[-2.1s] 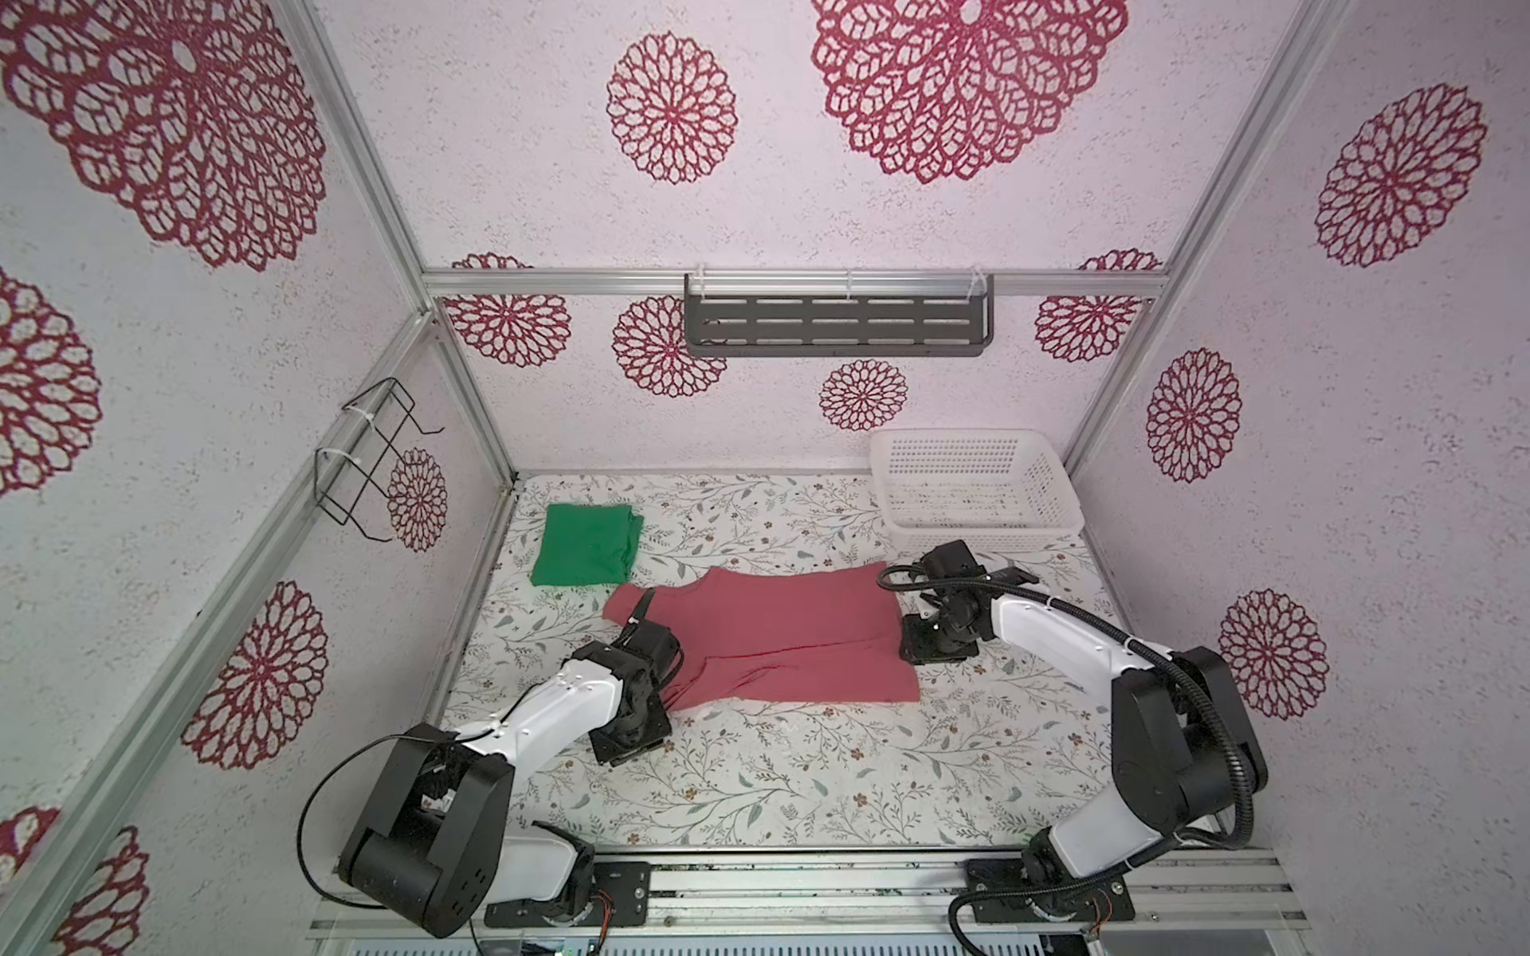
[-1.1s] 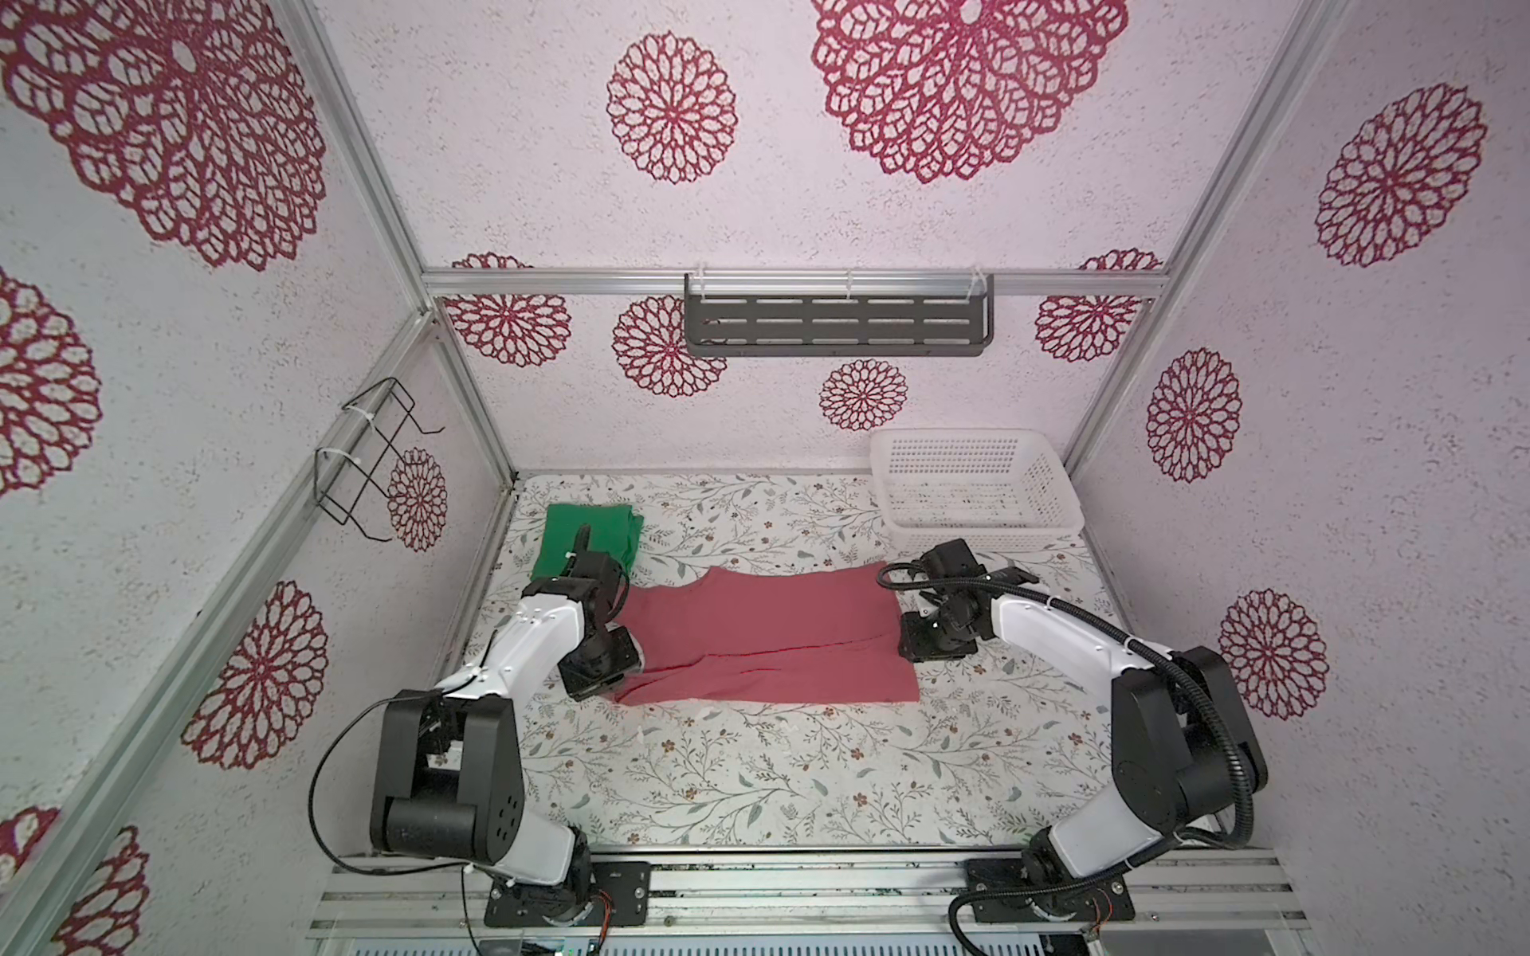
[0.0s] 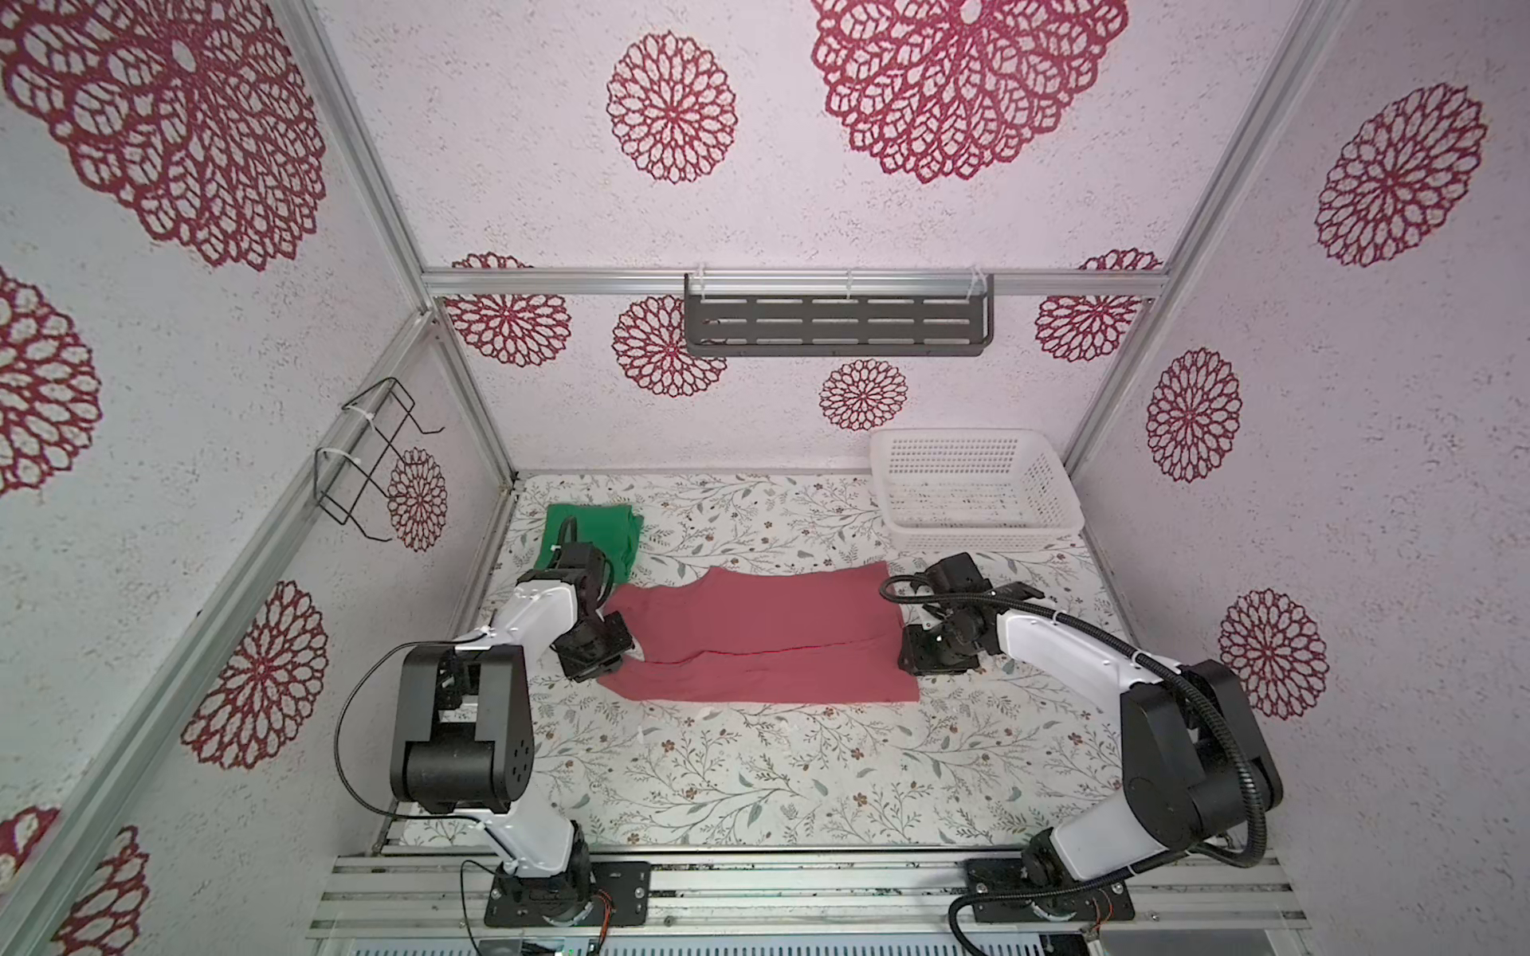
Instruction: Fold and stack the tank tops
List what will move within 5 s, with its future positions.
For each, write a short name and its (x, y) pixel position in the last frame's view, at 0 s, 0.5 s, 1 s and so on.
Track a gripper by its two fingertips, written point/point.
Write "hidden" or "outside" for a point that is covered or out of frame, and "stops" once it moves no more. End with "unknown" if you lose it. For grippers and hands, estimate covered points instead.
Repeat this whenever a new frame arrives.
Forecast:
pink tank top: (765, 638) (765, 638) (765, 638) (765, 638) (765, 638) (769, 700) stops
left gripper: (612, 667)/(602, 676) (610, 670)/(600, 679) (603, 673)/(592, 684) (624, 642)/(607, 657) (706, 659)/(689, 669) (720, 728)/(701, 740) (723, 635)/(702, 645) (716, 632)/(696, 637) (713, 631)/(696, 636) (711, 631)/(699, 634) (714, 618)/(704, 620)
right gripper: (901, 660)/(909, 672) (884, 687)/(891, 699) (899, 683)/(907, 696) (896, 656)/(906, 672) (885, 675)/(892, 688) (898, 716)/(905, 728) (889, 629)/(900, 645) (880, 601)/(892, 615) stops

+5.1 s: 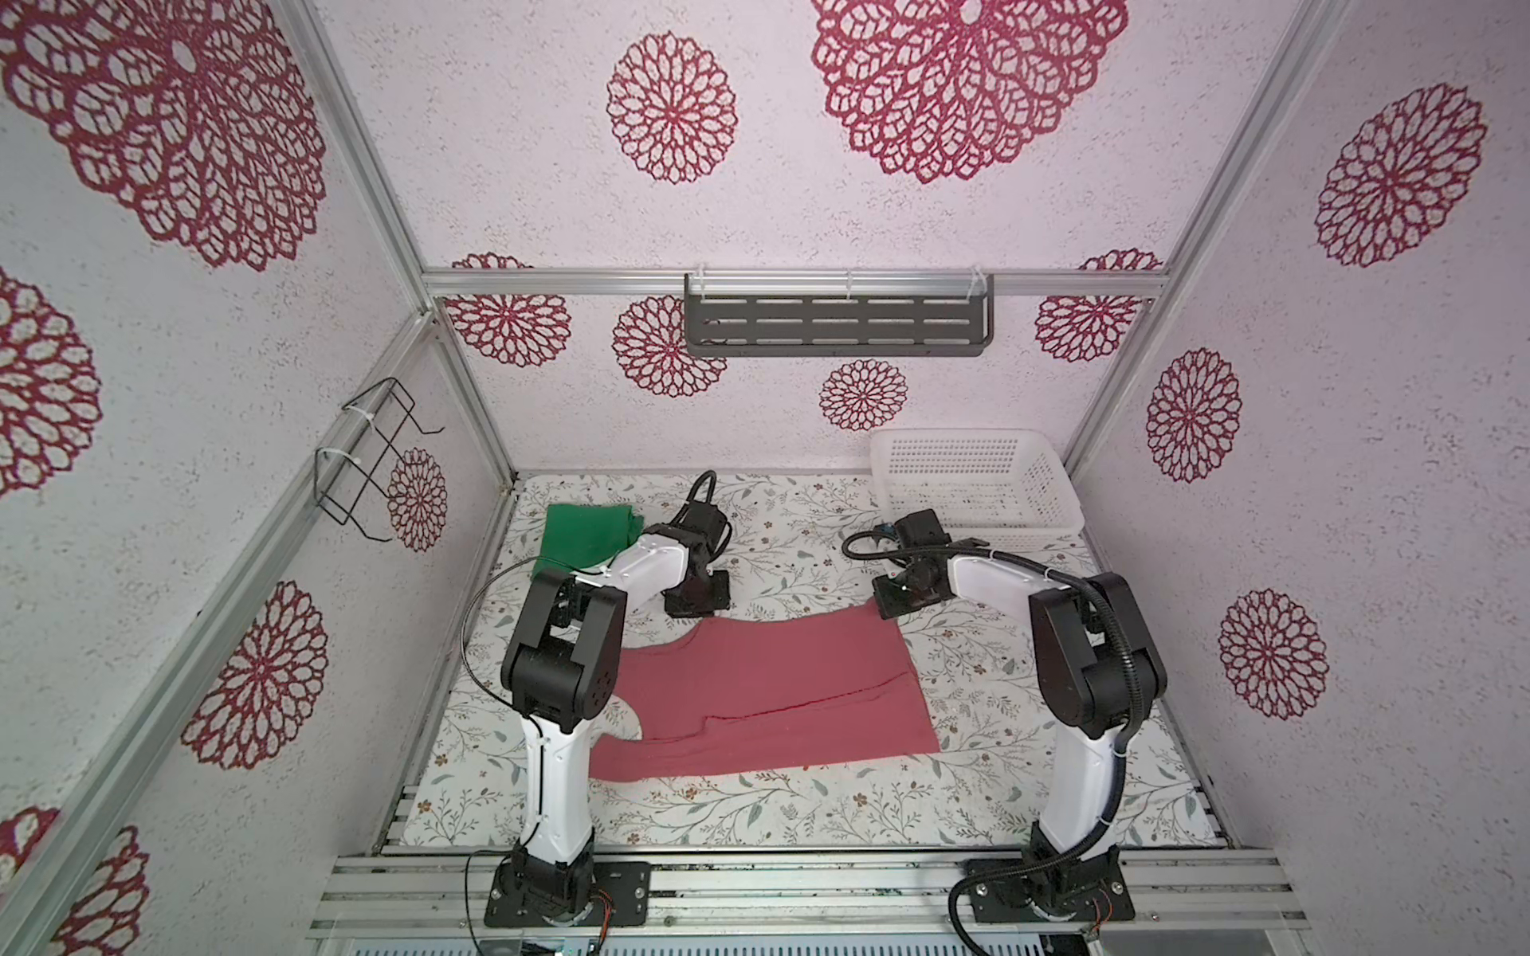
left gripper: (715, 614)/(705, 617) (722, 614)/(713, 616) (723, 650)/(714, 653) (721, 692)/(711, 697) (713, 700)/(702, 706) (705, 707)/(693, 715) (732, 668)/(714, 676) (752, 684)/(734, 692) (730, 707)/(712, 715) (748, 692)/(728, 701) (754, 707)/(735, 715)
right gripper: (877, 607)/(884, 614) (896, 613)/(902, 620) (911, 647)/(916, 655) (923, 688)/(928, 696) (927, 687)/(933, 697) (930, 686)/(937, 698) (907, 686)/(916, 699) (907, 711)/(916, 723) (912, 725)/(922, 738) (904, 703)/(914, 718) (891, 699)/(900, 712)

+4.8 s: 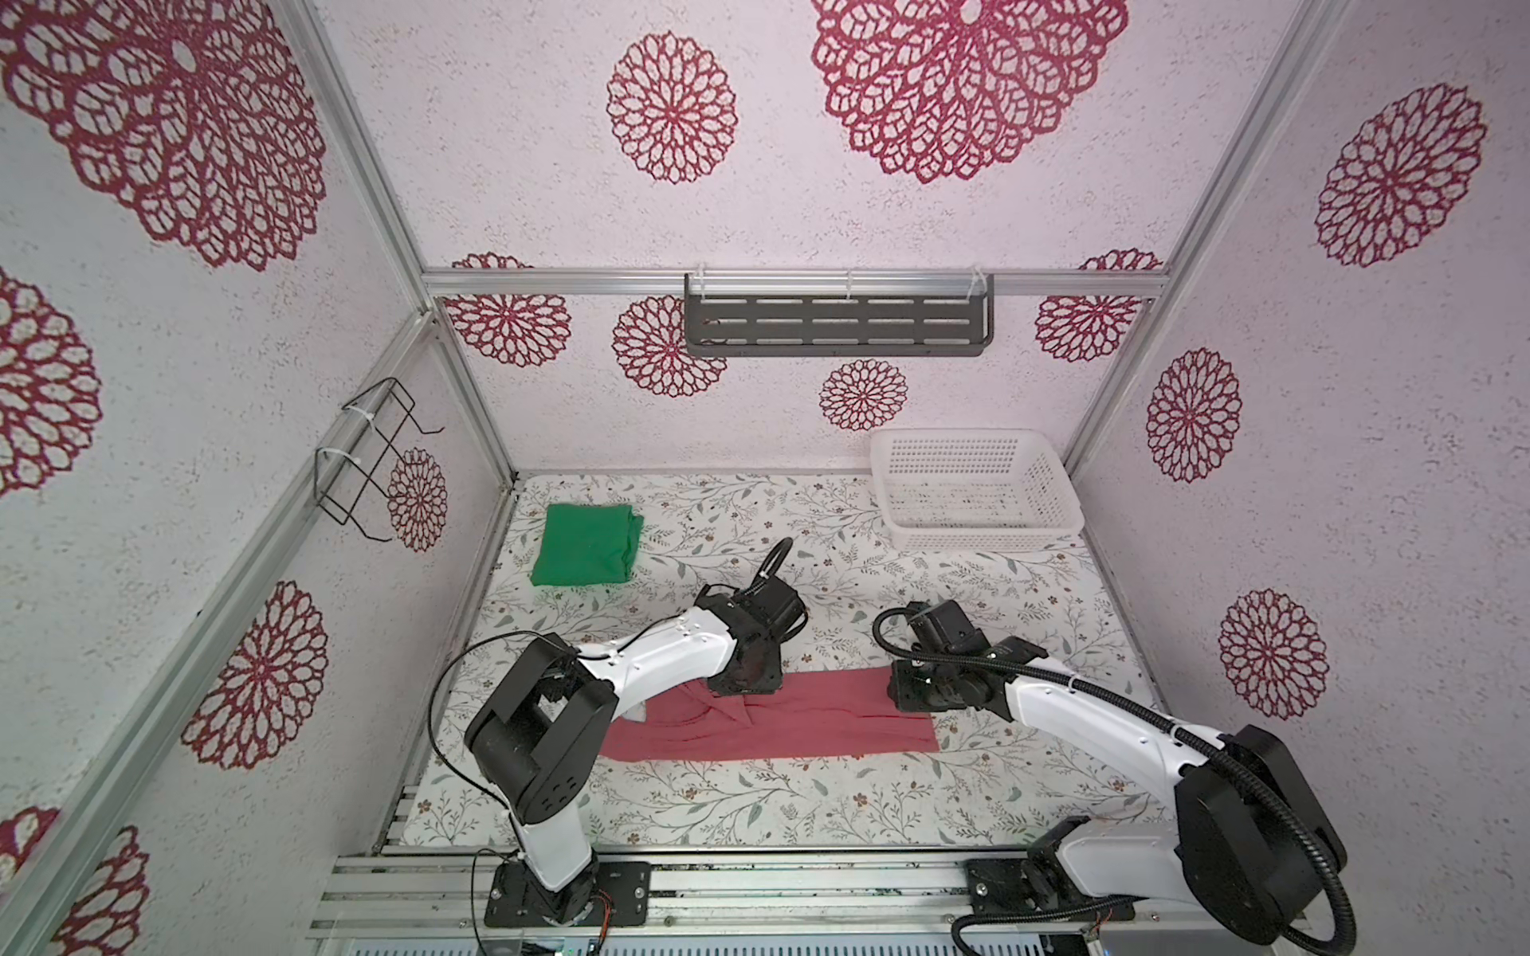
left gripper: (770, 691)/(751, 698) (722, 741)/(703, 748) (684, 684)/(665, 694) (684, 647)/(663, 655) (691, 634)/(674, 638) (676, 639)/(665, 643) (639, 683)/(629, 690) (616, 711)/(604, 723) (677, 702)/(660, 715) (724, 719)/(705, 731) (692, 722)/(676, 733)

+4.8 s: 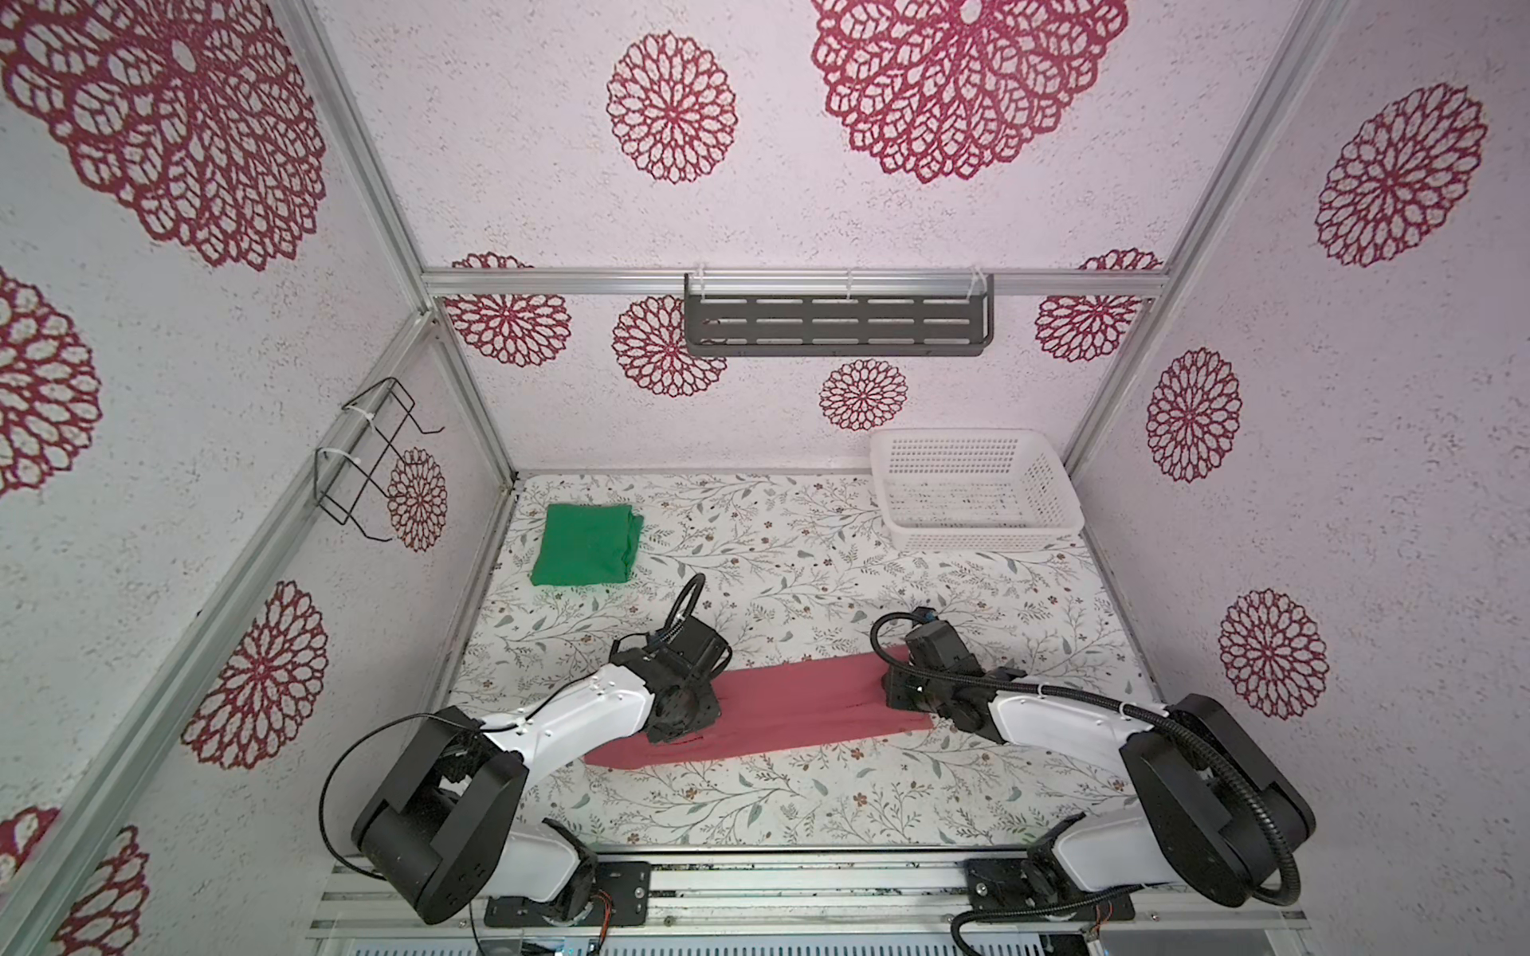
pink tank top: (756, 710) (756, 710) (784, 693) (812, 677) (830, 667) (829, 665) (817, 657) (800, 650) stops
left gripper: (705, 724)/(686, 736) (677, 719)/(665, 729) (705, 667)/(694, 676) (734, 615)/(723, 622) (749, 579)/(739, 586) (751, 572)/(741, 576) (762, 560)/(752, 565) (763, 567)/(752, 573) (751, 617)/(736, 624) (784, 758)/(774, 770) (797, 768)/(786, 781)
right gripper: (887, 698)/(894, 707) (909, 695)/(916, 705) (898, 703)/(906, 715) (888, 710)/(897, 725) (874, 705)/(884, 722) (859, 701)/(870, 716) (831, 718)/(841, 731) (805, 727)/(815, 742) (834, 746)/(844, 762) (865, 722)/(877, 739) (867, 750)/(879, 766)

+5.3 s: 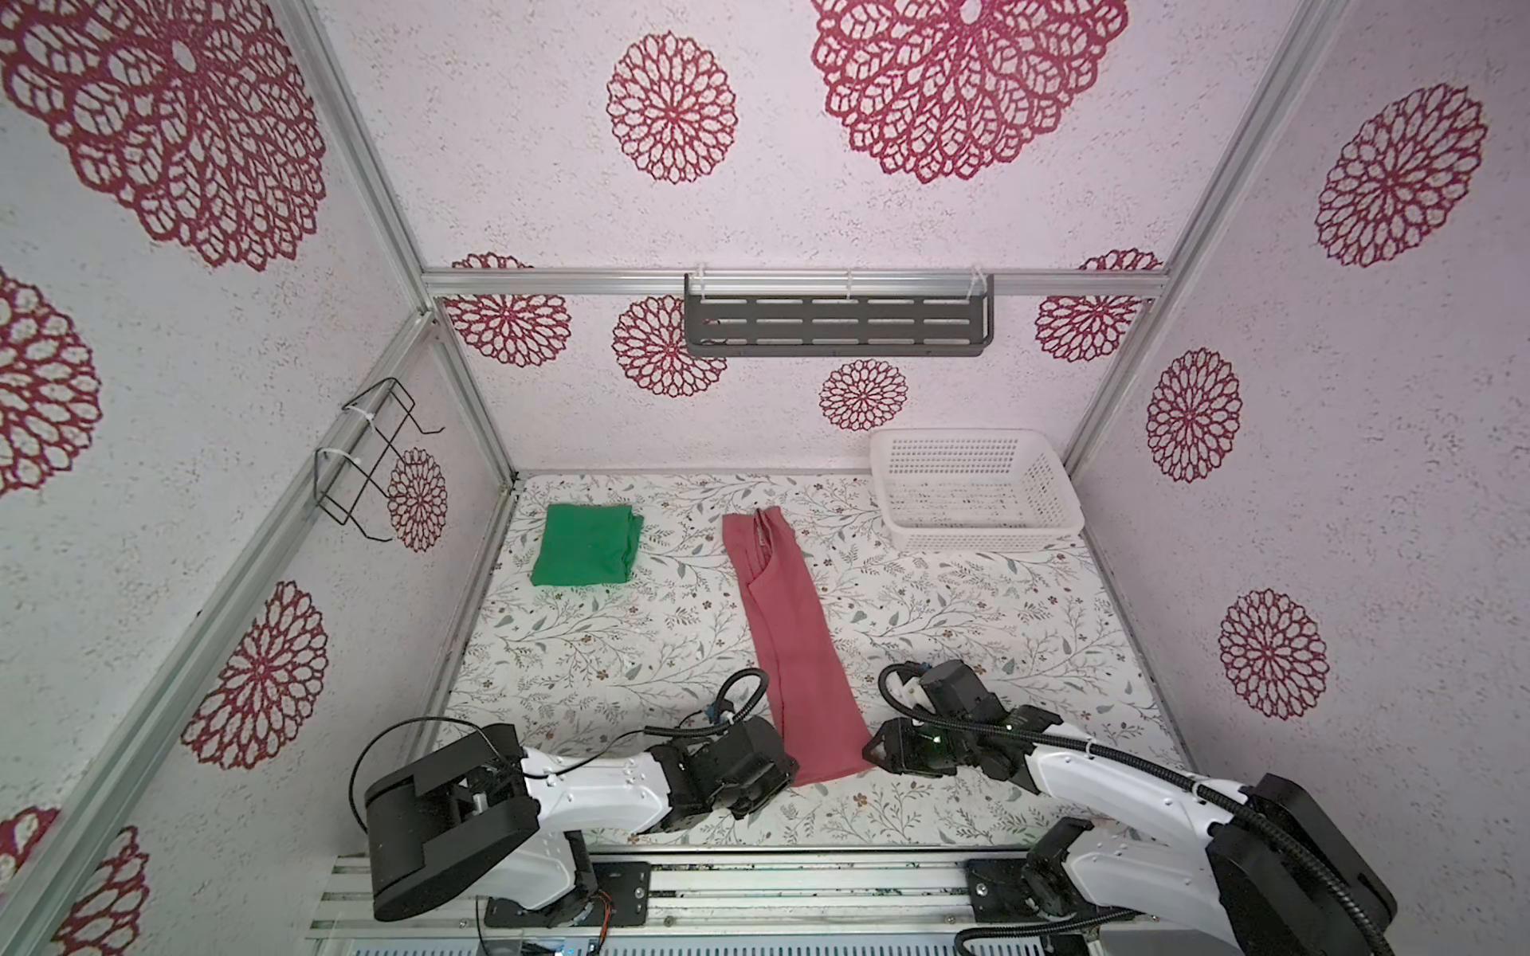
pink tank top: (799, 650) (791, 655) (785, 653) (781, 632) (779, 613) (777, 604) stops
left gripper: (794, 772)/(784, 784) (772, 786)/(765, 793) (764, 772)/(759, 780) (750, 719)/(745, 727) (741, 659)/(736, 666) (741, 615)/(736, 622) (735, 569)/(728, 582) (754, 590)/(743, 605) (760, 652)/(748, 664) (767, 624)/(756, 638) (763, 638)/(751, 652)
right gripper: (865, 753)/(877, 767) (858, 767)/(865, 777) (850, 751)/(857, 761) (838, 697)/(845, 706) (830, 645)/(837, 654) (824, 608)/(832, 615) (818, 568)/(828, 581) (815, 588)/(827, 605) (806, 648)/(815, 660) (813, 621)/(822, 638) (808, 652)/(818, 667)

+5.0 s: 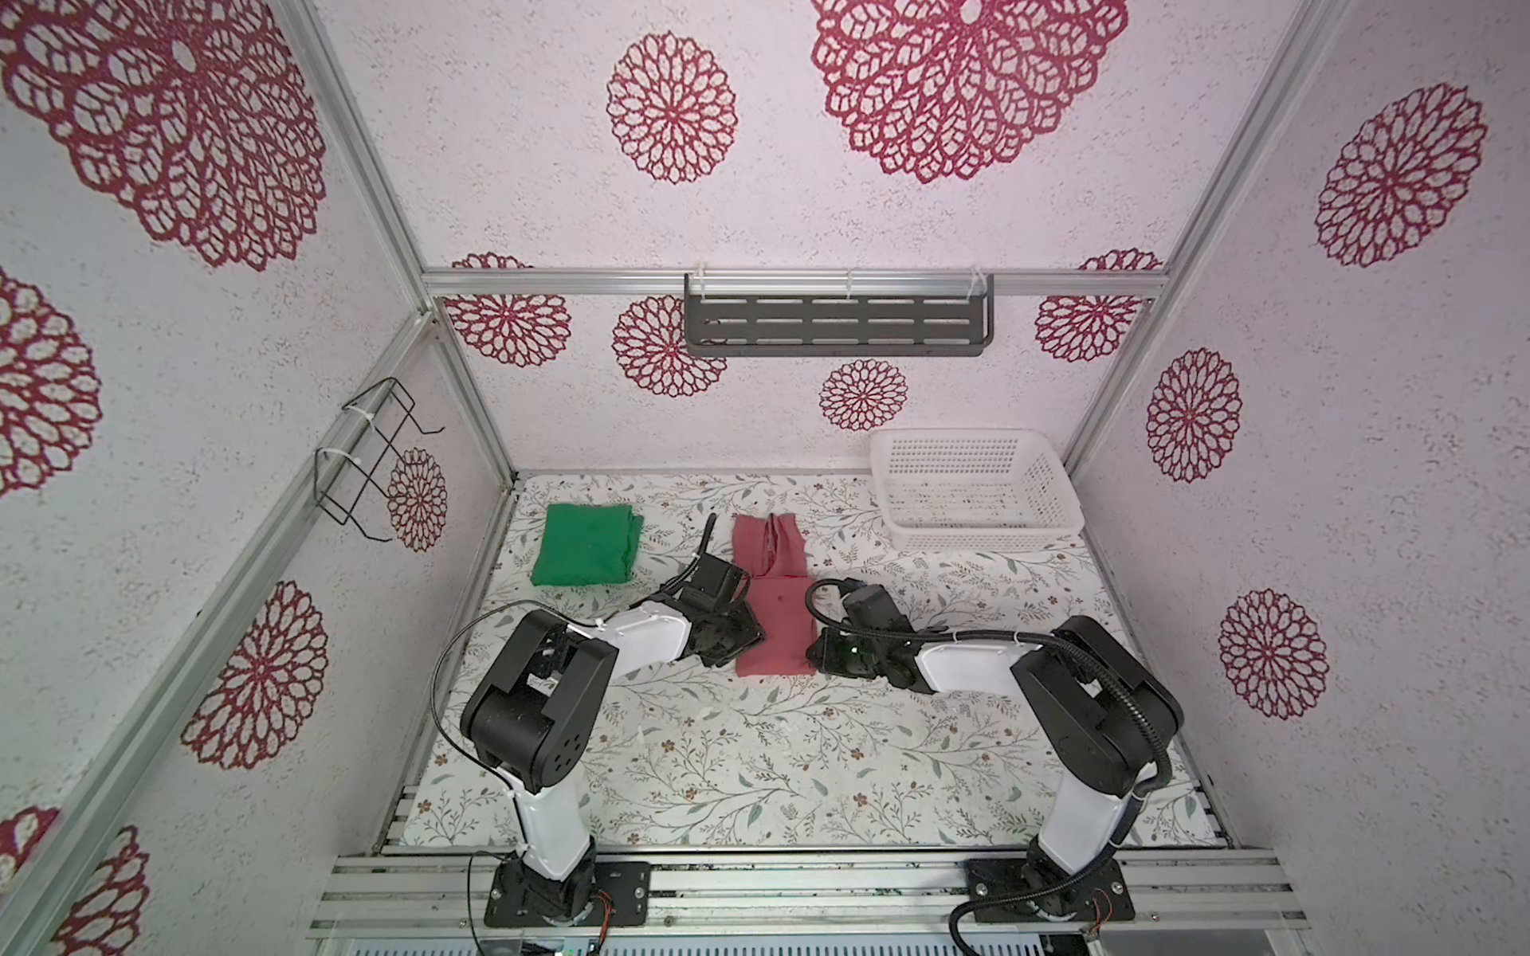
pink tank top: (772, 593) (772, 593) (772, 593) (772, 593) (772, 593) (771, 595) (769, 598) (768, 600) (767, 602) (765, 609) (782, 657)
left gripper: (763, 638)/(751, 652) (751, 624)/(739, 641) (748, 674)/(734, 691) (763, 662)/(748, 681) (761, 662)/(750, 679) (755, 667)/(747, 678) (751, 675)/(746, 682) (751, 677)/(746, 684) (751, 679)/(746, 686) (746, 686)/(741, 693) (779, 729)/(772, 739)
right gripper: (808, 652)/(818, 667) (806, 631)/(818, 648) (806, 676)/(820, 691) (803, 664)/(815, 681) (801, 661)/(813, 675) (808, 665)/(814, 675) (808, 670)/(813, 677) (802, 671)/(808, 678) (796, 672)/(803, 679) (808, 684)/(815, 691) (822, 727)/(827, 736)

